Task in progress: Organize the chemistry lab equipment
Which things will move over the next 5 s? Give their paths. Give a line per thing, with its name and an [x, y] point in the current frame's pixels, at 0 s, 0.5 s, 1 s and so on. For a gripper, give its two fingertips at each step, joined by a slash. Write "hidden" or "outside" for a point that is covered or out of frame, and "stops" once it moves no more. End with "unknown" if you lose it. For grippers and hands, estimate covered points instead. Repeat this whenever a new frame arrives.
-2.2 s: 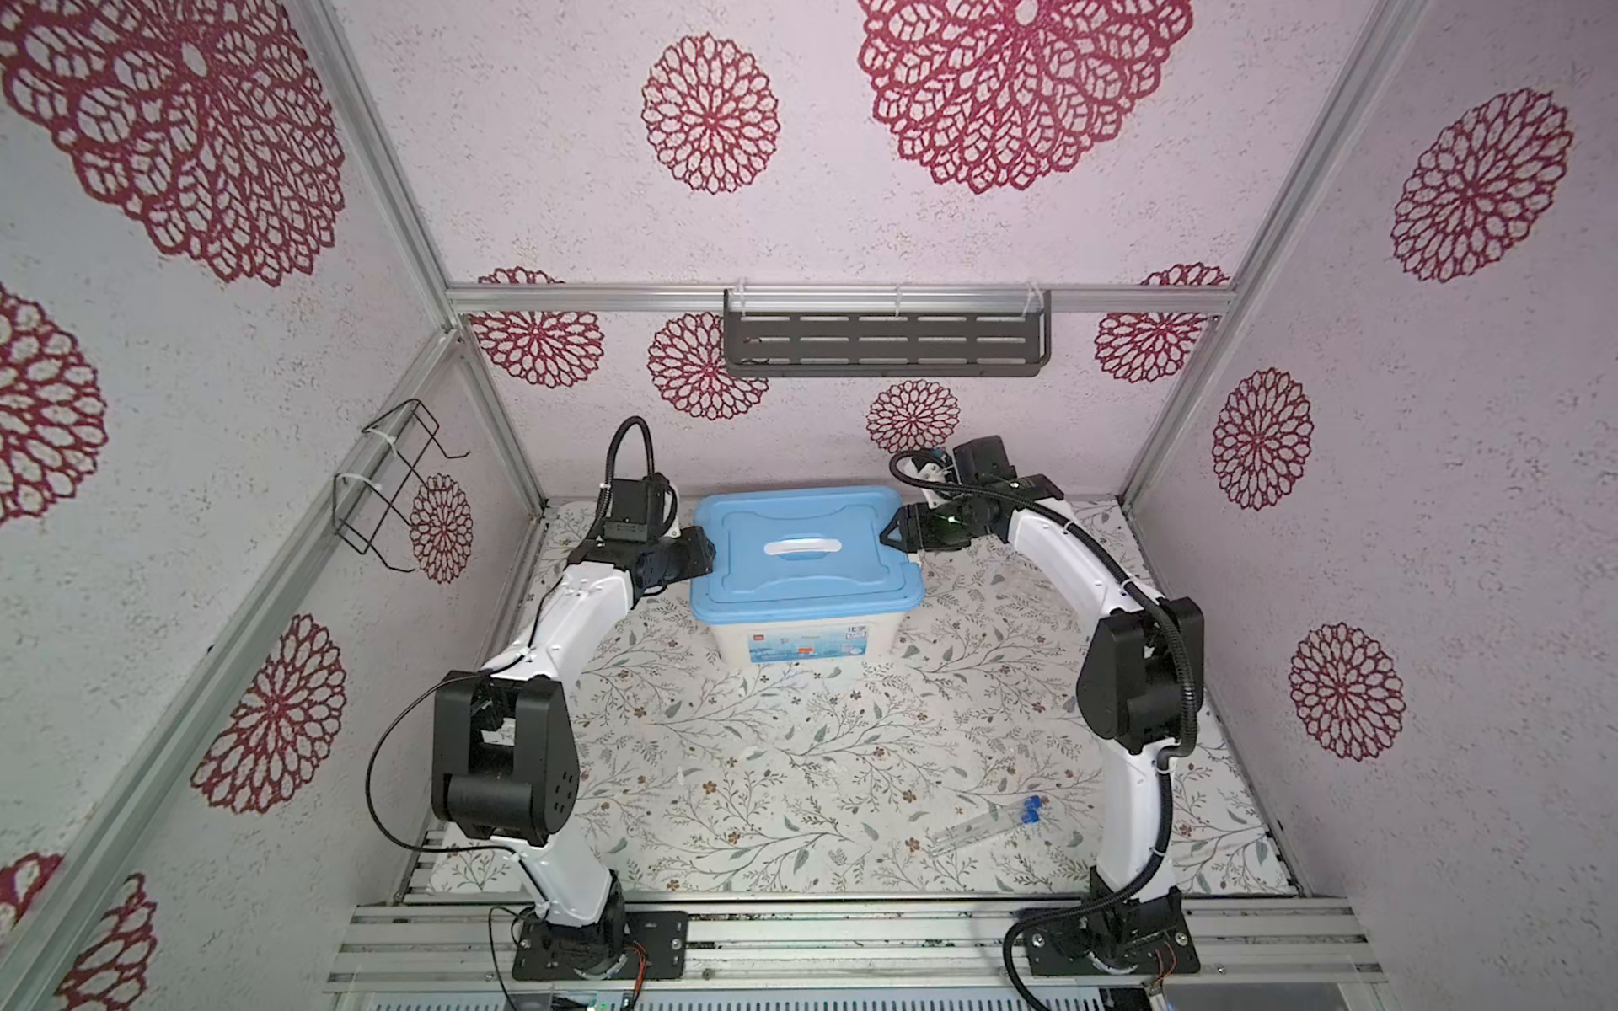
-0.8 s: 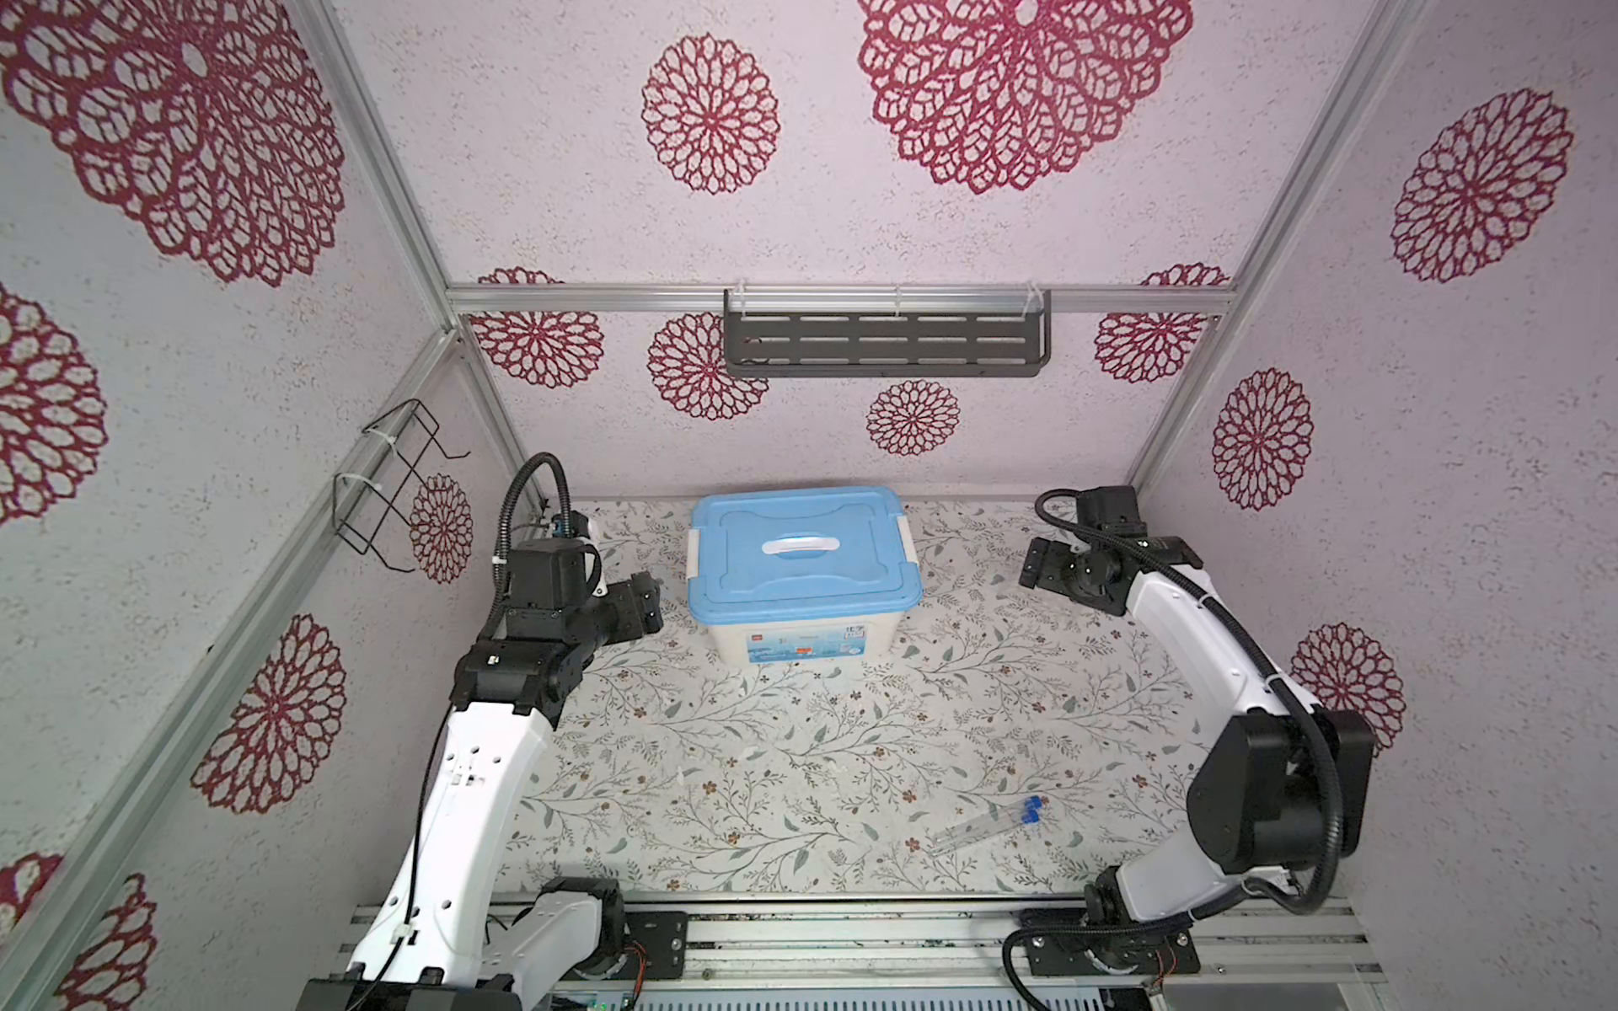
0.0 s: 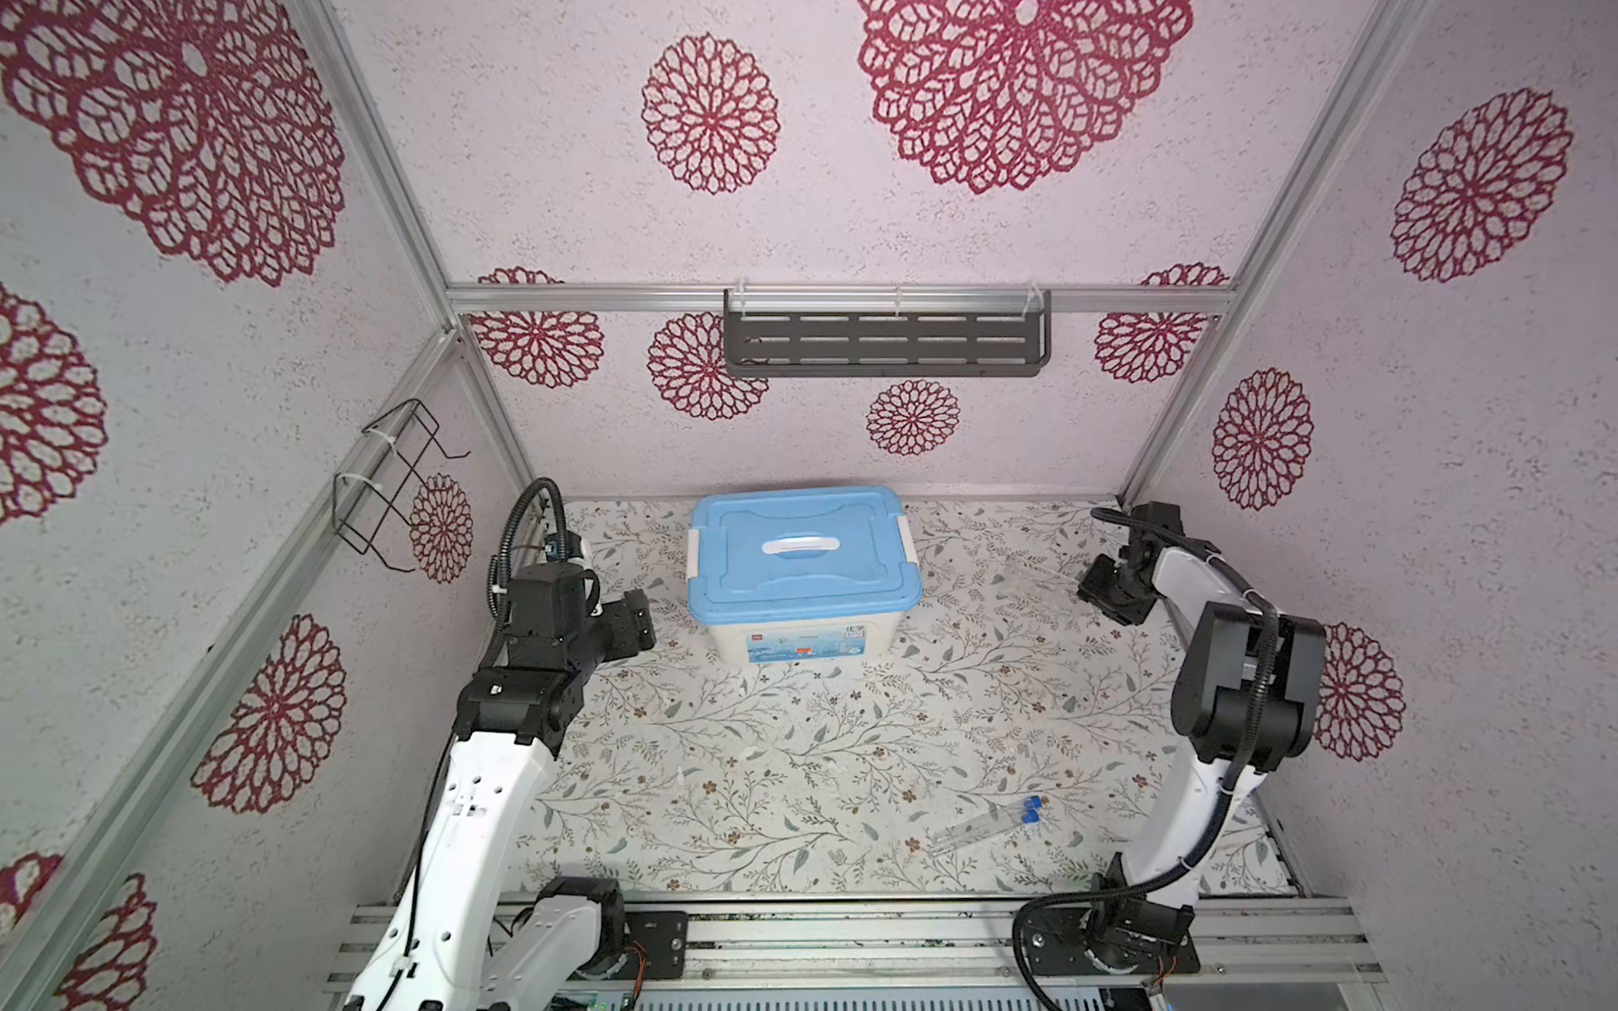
robot's left gripper: [582, 613]/[644, 601] [583, 612]/[644, 600] [584, 619]/[645, 606] [575, 626]/[638, 612] [576, 632]/[639, 618] [581, 639]/[643, 626] [595, 639]/[654, 625] [601, 646]/[657, 628] [594, 600]/[650, 581] stops
robot's right gripper: [1081, 593]/[1103, 608] [1064, 596]/[1099, 614] [1011, 571]/[1058, 556] [997, 583]/[1030, 560] [993, 597]/[1019, 571] [966, 639]/[989, 611] [934, 680]/[963, 650] [978, 612]/[1041, 601] [1038, 731]/[1063, 767] [1036, 783]/[1053, 809] [1029, 788]/[1045, 814]

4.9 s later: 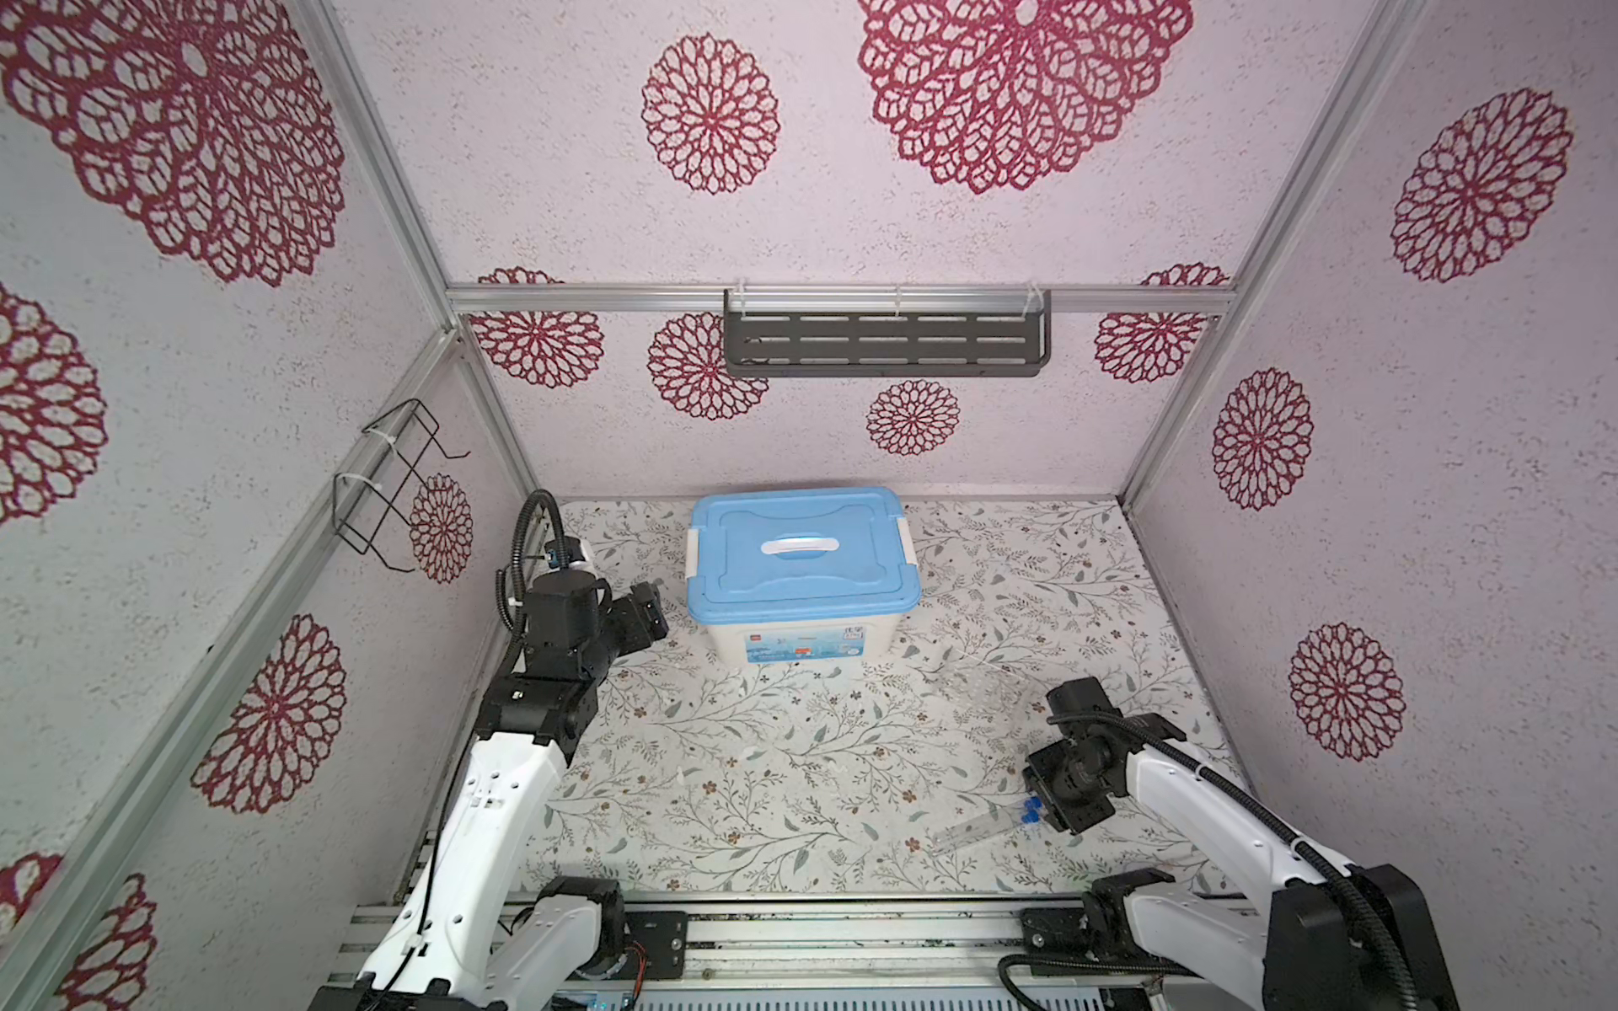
clear test tube with blue cap: [986, 819] [984, 819] [983, 819] [981, 817] [975, 812] [985, 779] [1005, 739] [1024, 695] [1026, 657] [991, 629] [980, 627]
robot's right gripper: [1031, 790]/[1047, 817] [1027, 785]/[1040, 807] [1028, 789]/[1038, 806] [1026, 788]/[1037, 806] [1019, 784]/[1025, 796] [1025, 749]/[1032, 761] [1044, 702]/[1053, 714] [1056, 663]/[1066, 672] [1052, 632]/[1064, 640] [1000, 595]/[1011, 600] [987, 584]/[998, 587]

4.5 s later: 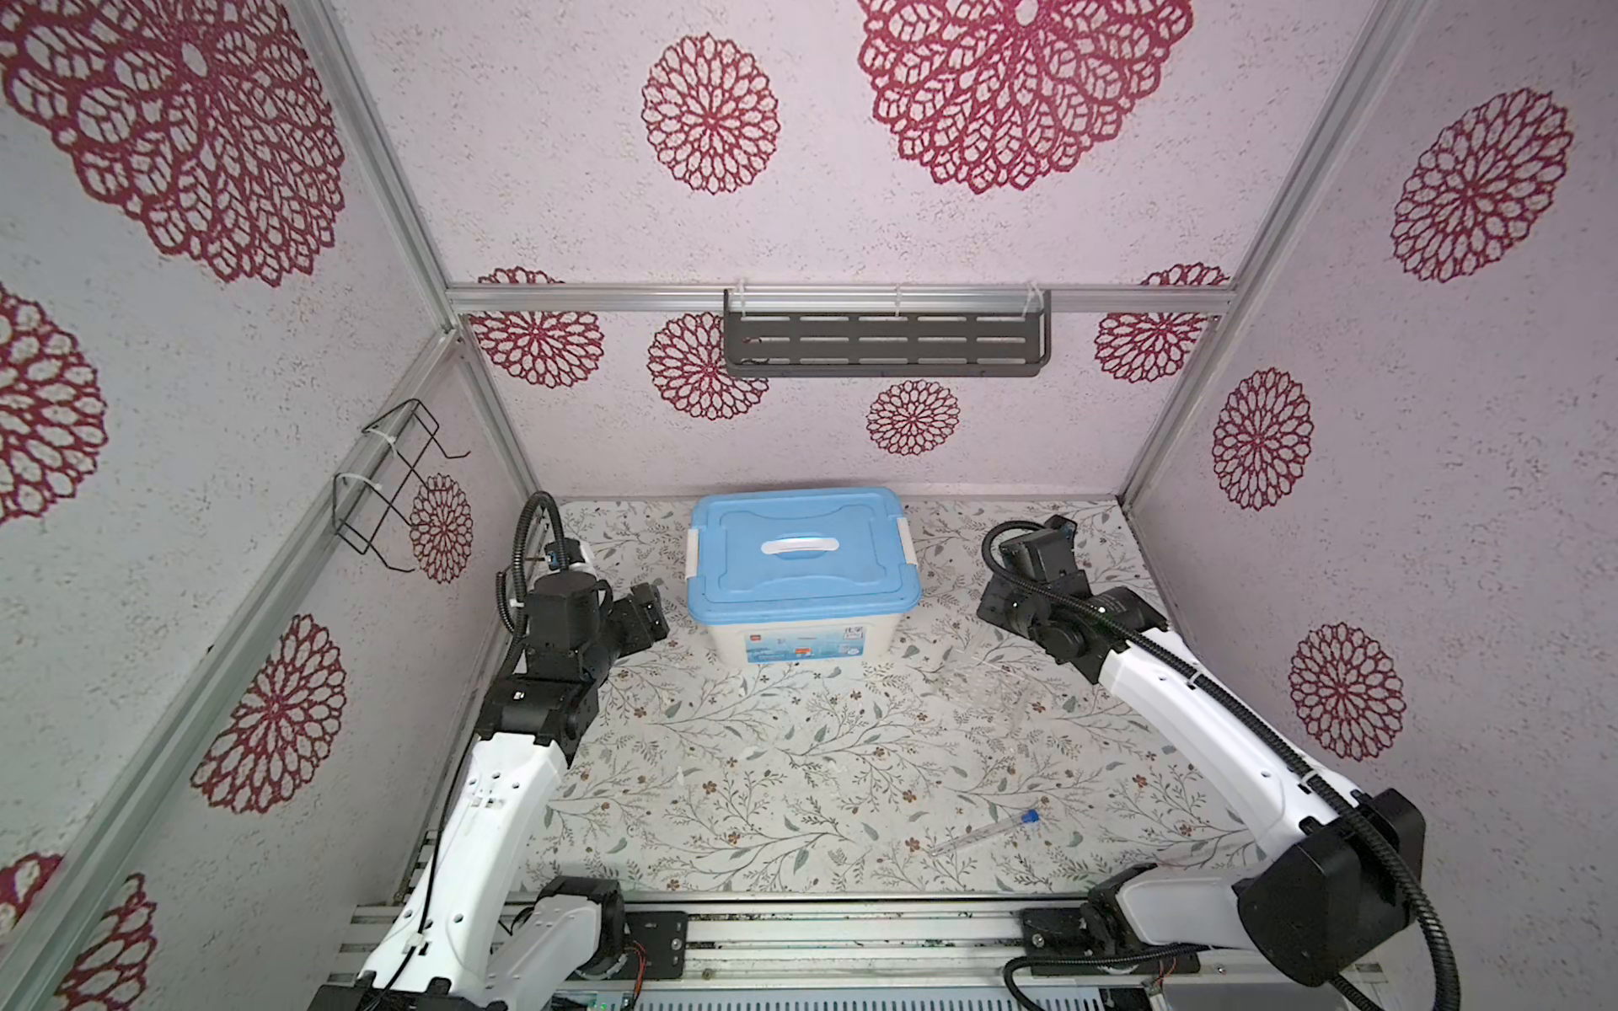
robot's right gripper: [1000, 595]/[1011, 600] [987, 584]/[998, 587] [984, 584]/[995, 587] [989, 592]/[1000, 595] [988, 595]/[998, 599] [985, 605]/[995, 608] [979, 613]/[993, 617] [975, 608]/[997, 614] [972, 612]/[992, 618] stops

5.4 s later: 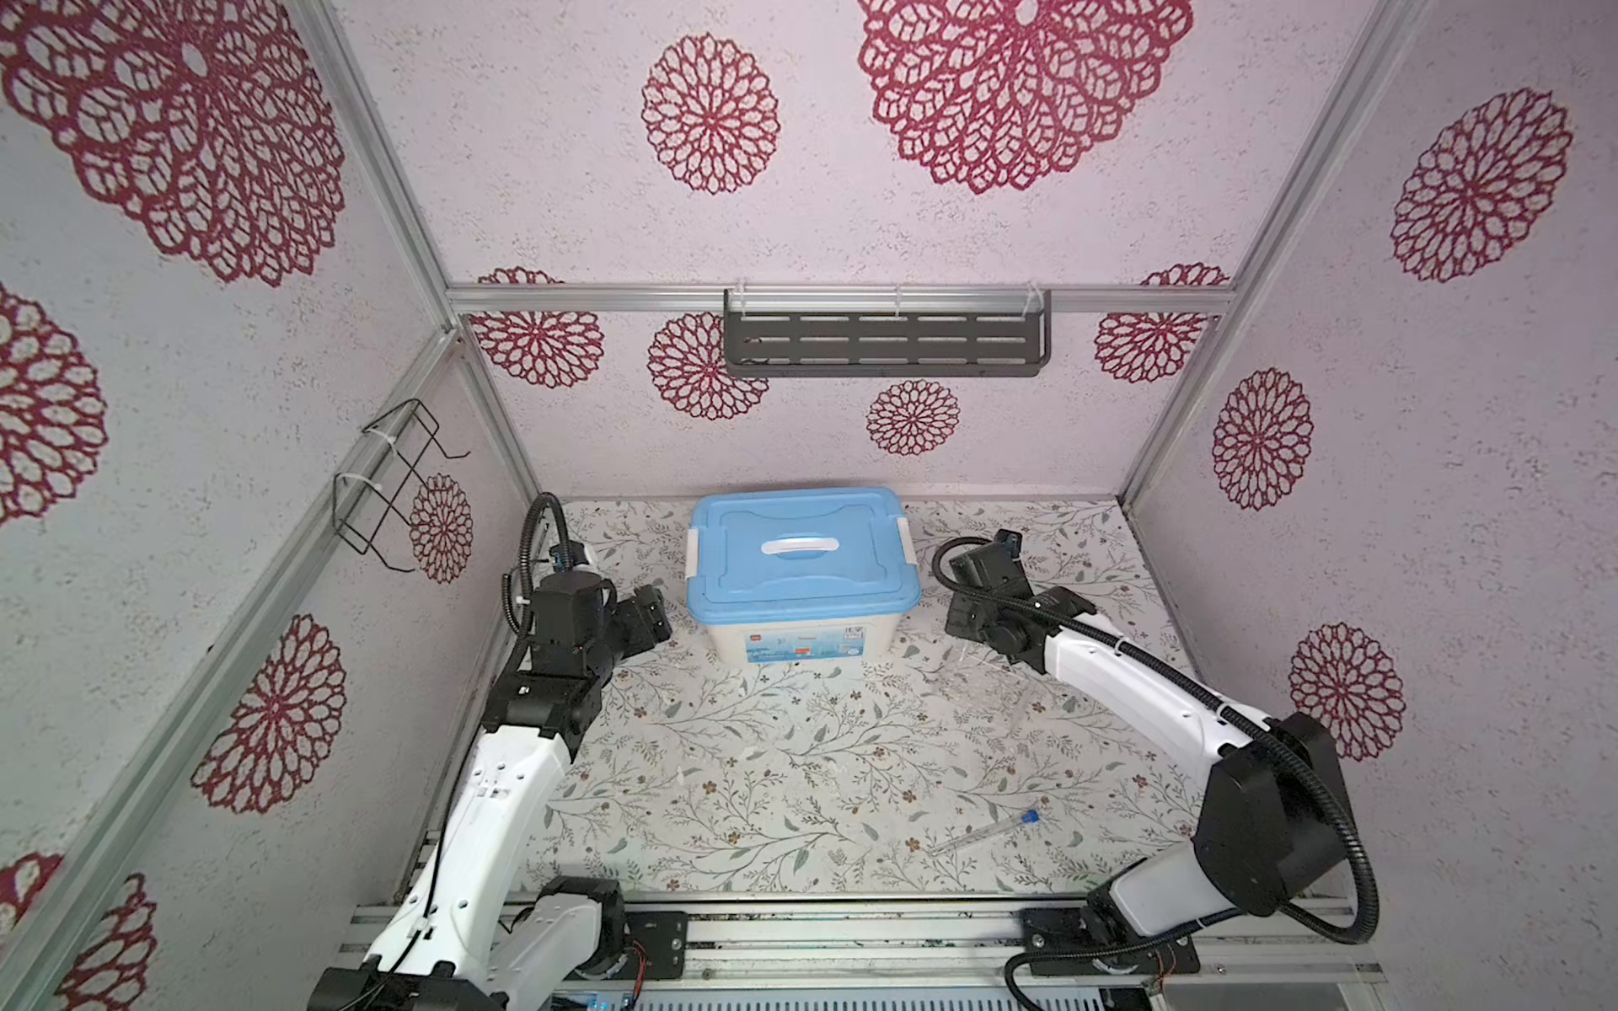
clear test tube with blue cap: [986, 832] [986, 832] [986, 832] [987, 834] [988, 836] [995, 797] [1016, 730] hidden [1019, 632] [1011, 636] [1007, 639]
robot's right gripper: [968, 610]/[986, 614] [972, 607]/[1008, 618] [1013, 733]/[1041, 768] [1025, 798]/[1048, 834] [1021, 817]/[1029, 834] [1031, 765]/[1039, 777] [1042, 686]/[1053, 692] [1040, 617]/[1051, 619] [1022, 595]/[1032, 597] [1014, 608]/[1023, 609] [1009, 609]/[1018, 610]

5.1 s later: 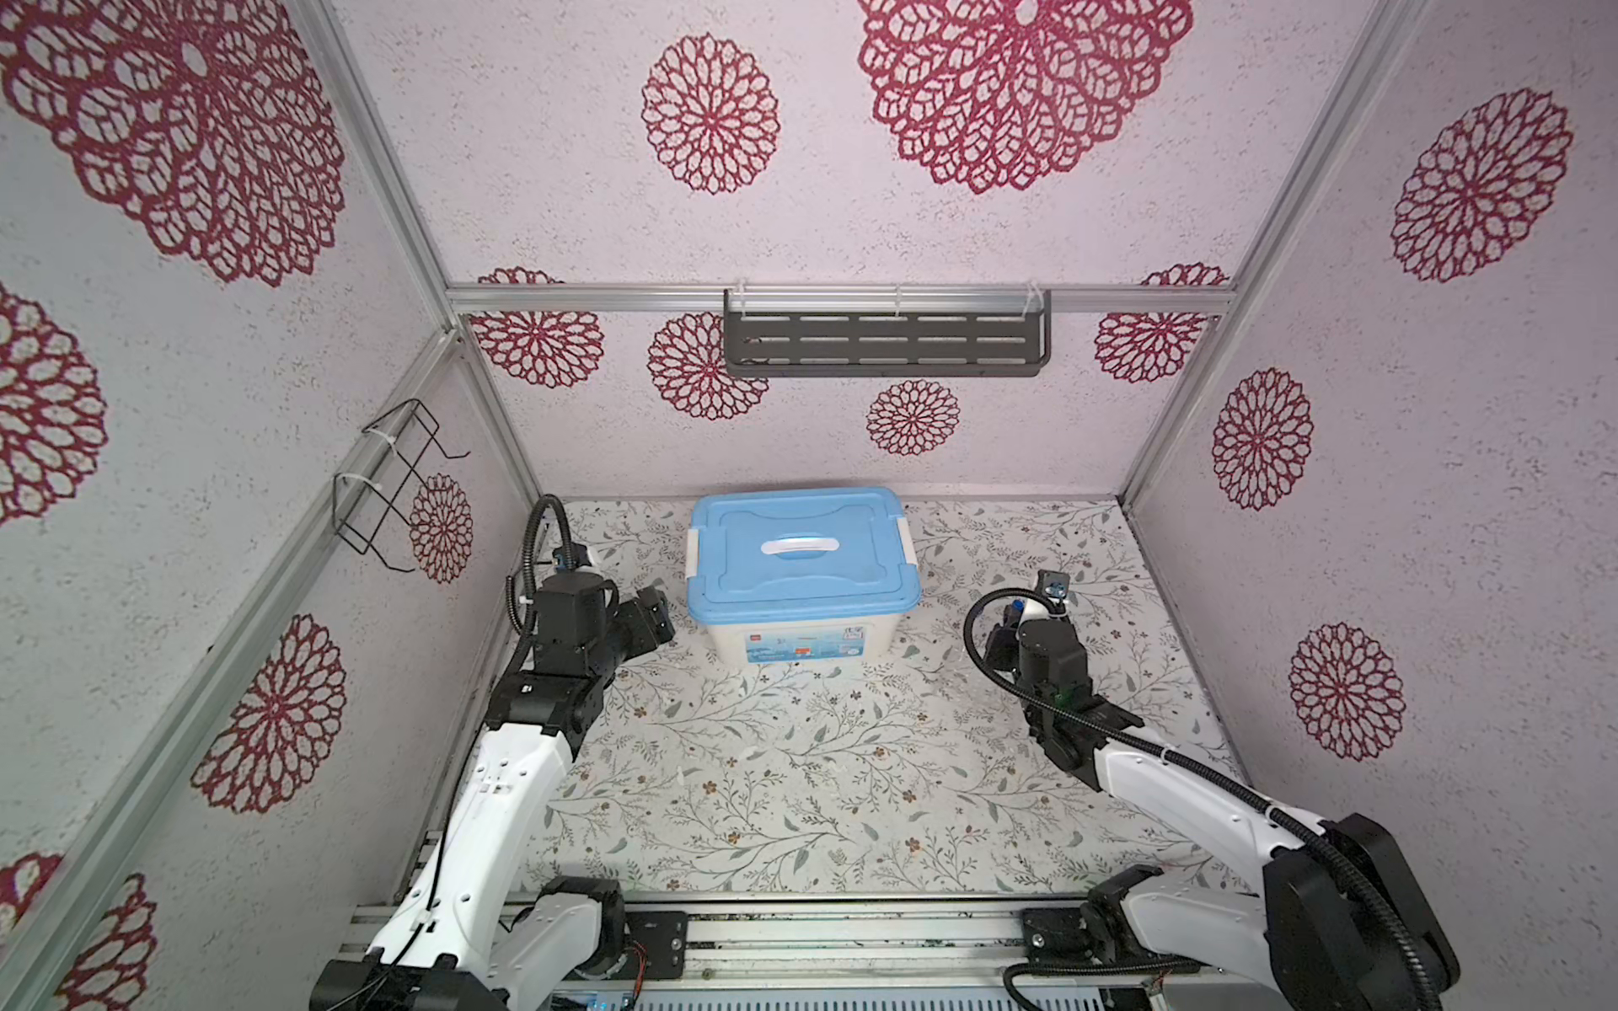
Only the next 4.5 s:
robot's left gripper: [608, 617]/[663, 597] [609, 618]/[663, 597] [609, 618]/[663, 597] [609, 618]/[663, 598] [608, 618]/[663, 598] [570, 615]/[639, 590] [541, 669]/[608, 641] [545, 652]/[610, 627] [555, 640]/[617, 623] [556, 625]/[618, 610]
robot's right gripper: [1007, 610]/[1017, 611] [998, 617]/[1006, 618] [994, 629]/[1010, 630] [988, 614]/[1024, 616] [997, 592]/[1044, 594] [1005, 617]/[1076, 613] [1025, 680]/[1096, 678] [1037, 672]/[1104, 672] [1031, 637]/[1094, 636] [1035, 640]/[1098, 643]

